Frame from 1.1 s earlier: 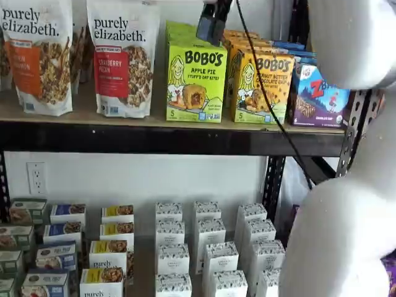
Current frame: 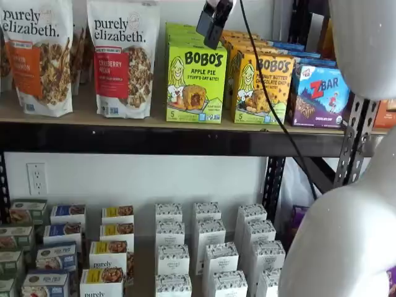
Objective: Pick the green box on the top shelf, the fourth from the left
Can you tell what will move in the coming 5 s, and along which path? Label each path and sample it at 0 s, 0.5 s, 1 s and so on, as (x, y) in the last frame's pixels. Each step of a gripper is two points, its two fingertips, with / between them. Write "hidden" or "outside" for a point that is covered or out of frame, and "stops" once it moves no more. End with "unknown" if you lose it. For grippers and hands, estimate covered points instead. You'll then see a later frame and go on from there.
robot gripper with black fingers: (210, 47)/(201, 33) (209, 48)/(200, 33) (207, 46)/(199, 32) (207, 49)/(199, 35) (206, 52)/(198, 38) (206, 56)/(198, 41) (206, 61)/(199, 43) (206, 66)/(199, 45) (204, 70)/(198, 47) (202, 71)/(197, 47) (201, 71)/(196, 47)

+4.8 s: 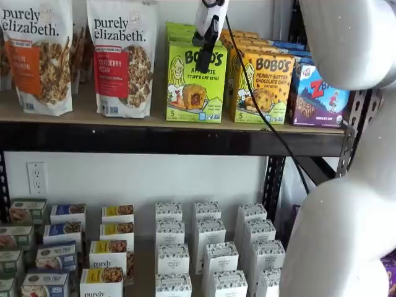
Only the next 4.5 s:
green Bobo's apple pie box: (196, 84) (196, 84) (196, 84) (197, 84) (197, 84) (197, 84) (198, 82) (198, 80) (202, 80) (209, 83)
robot gripper with black fingers: (201, 71)/(196, 47) (201, 71)/(196, 47) (200, 72)/(196, 50) (199, 73)/(196, 53) (197, 73)/(195, 57) (197, 72)/(195, 58) (198, 69)/(196, 56) (199, 67)/(197, 54) (204, 68)/(201, 54) (210, 70)/(207, 57)

